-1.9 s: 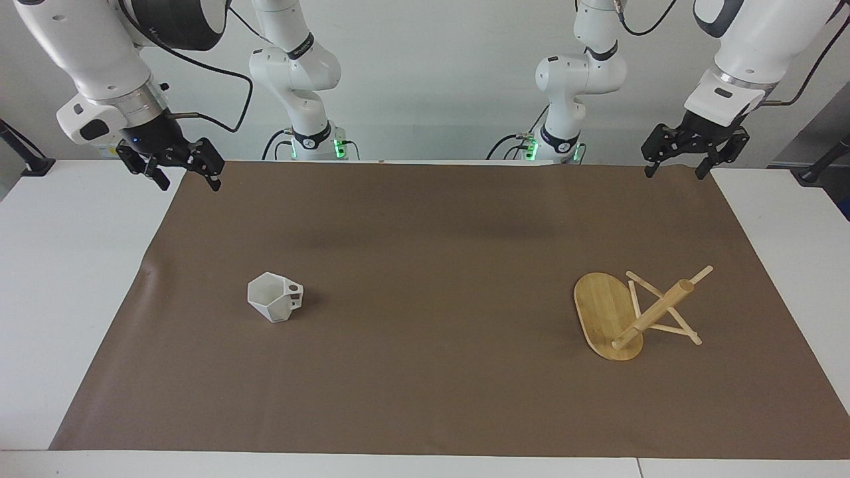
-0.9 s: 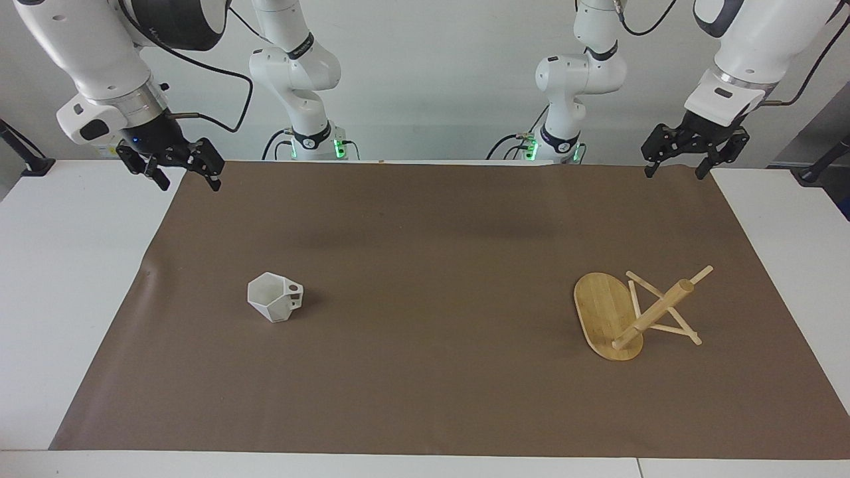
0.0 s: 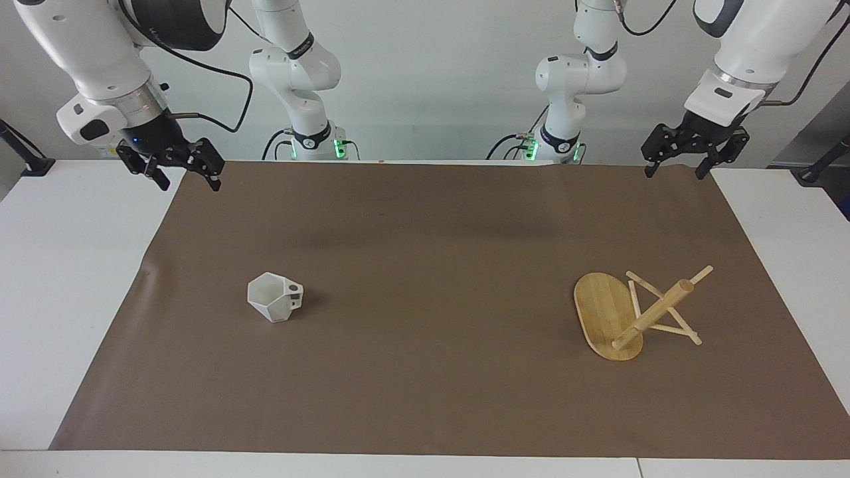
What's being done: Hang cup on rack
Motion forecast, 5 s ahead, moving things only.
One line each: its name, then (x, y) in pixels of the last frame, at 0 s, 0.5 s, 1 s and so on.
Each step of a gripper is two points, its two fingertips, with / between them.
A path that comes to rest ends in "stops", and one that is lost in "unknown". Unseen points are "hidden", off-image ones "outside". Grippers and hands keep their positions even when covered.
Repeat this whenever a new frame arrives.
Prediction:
robot's right gripper: (168, 187)/(215, 187) (168, 188)/(216, 189) (169, 202)/(216, 203) (172, 222)/(219, 223) (188, 246)/(232, 247) (201, 274)/(243, 275) (214, 286)/(255, 286) (218, 291)/(258, 293) (224, 292)/(262, 297) (230, 295)/(258, 298) (242, 298)/(251, 299)

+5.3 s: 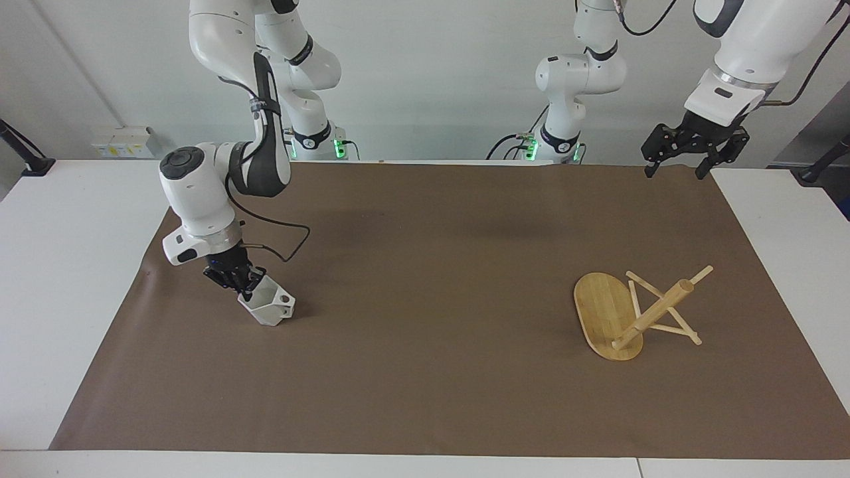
white hexagonal cup: (267, 300) (269, 294) (268, 276) (260, 250) (251, 228) (265, 216) (309, 203) (361, 186) (415, 173) (459, 165) (485, 160)
robot's left gripper: (651, 173)/(699, 174) (651, 173)/(699, 174) (651, 173)/(699, 174) (649, 172)/(696, 173) (625, 162)/(664, 156) (611, 156)/(643, 144) (589, 156)/(605, 135) (587, 170)/(587, 141) (579, 194)/(569, 159) (566, 205)/(555, 167) (544, 198)/(536, 161)
robot's right gripper: (247, 299)/(248, 299) (250, 294)/(252, 294) (248, 275)/(250, 276) (237, 250)/(239, 250) (225, 228)/(227, 228) (241, 214)/(243, 214) (282, 206)/(283, 206) (341, 190)/(343, 190) (386, 179)/(388, 178) (442, 171)/(444, 170) (460, 168)/(461, 167)

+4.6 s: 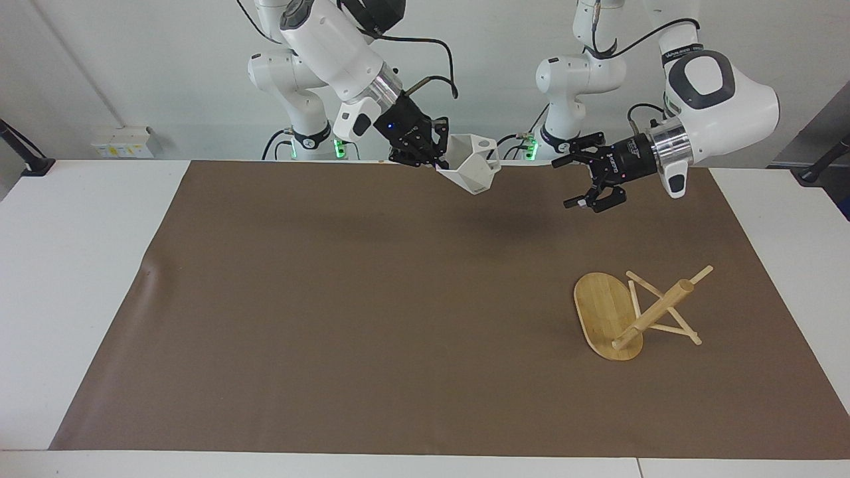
white hexagonal cup: (469, 163) (490, 159) (505, 162) (505, 162) (505, 162) (505, 162) (507, 163) (513, 163) (520, 170) (551, 201) (573, 243)
robot's left gripper: (566, 204)/(554, 167) (535, 196)/(529, 159) (523, 187)/(520, 152) (523, 185)/(520, 150) (526, 190)/(520, 155) (518, 196)/(510, 161) (515, 191)/(509, 166) (521, 190)/(515, 165) (533, 196)/(527, 171) (568, 218)/(554, 194) (598, 254)/(576, 232)
robot's right gripper: (445, 171)/(446, 170) (466, 167)/(467, 166) (481, 170)/(483, 169) (482, 169)/(484, 168) (482, 170)/(483, 169) (481, 170)/(483, 169) (481, 172)/(483, 171) (481, 172)/(488, 168) (461, 178)/(497, 158) (453, 182)/(491, 162) (422, 199)/(460, 181)

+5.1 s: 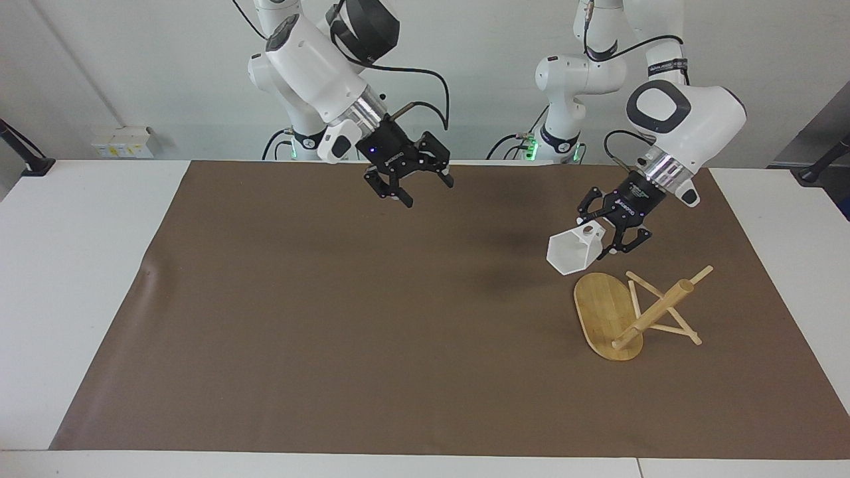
white hexagonal cup: (575, 248) (587, 271) (601, 286) (610, 289) (619, 294) (626, 298) (627, 302) (631, 303) stops
robot's left gripper: (599, 257)/(576, 236) (611, 275)/(584, 255) (621, 284)/(592, 267) (627, 286)/(597, 270) (630, 290)/(601, 275) (636, 293)/(606, 281) (645, 293)/(604, 277) (645, 290)/(604, 272) (677, 260)/(632, 238) (720, 239)/(671, 214) (717, 237)/(695, 211)
robot's right gripper: (416, 203)/(453, 184) (351, 229)/(391, 213) (282, 246)/(328, 230) (231, 239)/(279, 223) (195, 235)/(247, 225) (191, 224)/(242, 217) (181, 213)/(233, 209) (174, 200)/(224, 200) (177, 196)/(226, 196) (182, 191)/(230, 193) (184, 191)/(232, 193)

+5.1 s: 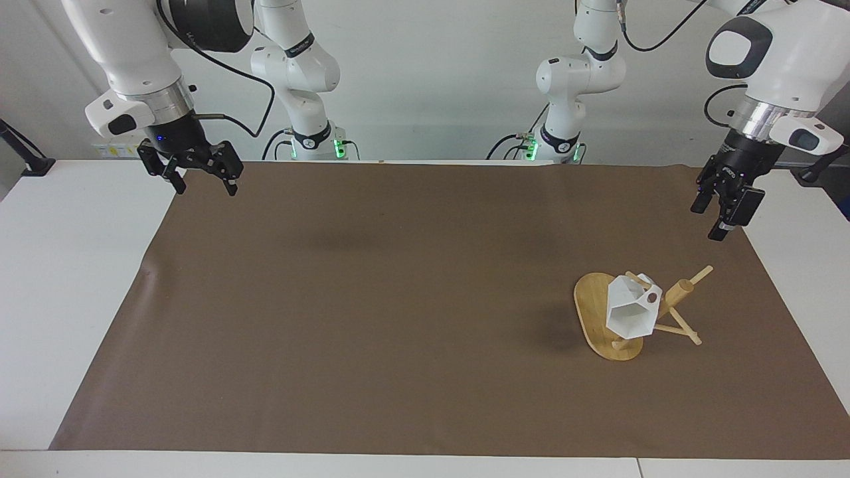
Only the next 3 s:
robot's left gripper: (717, 237)/(699, 211) (700, 229)/(718, 211) (680, 197)/(719, 191) (659, 176)/(706, 176) (657, 161)/(704, 162) stops

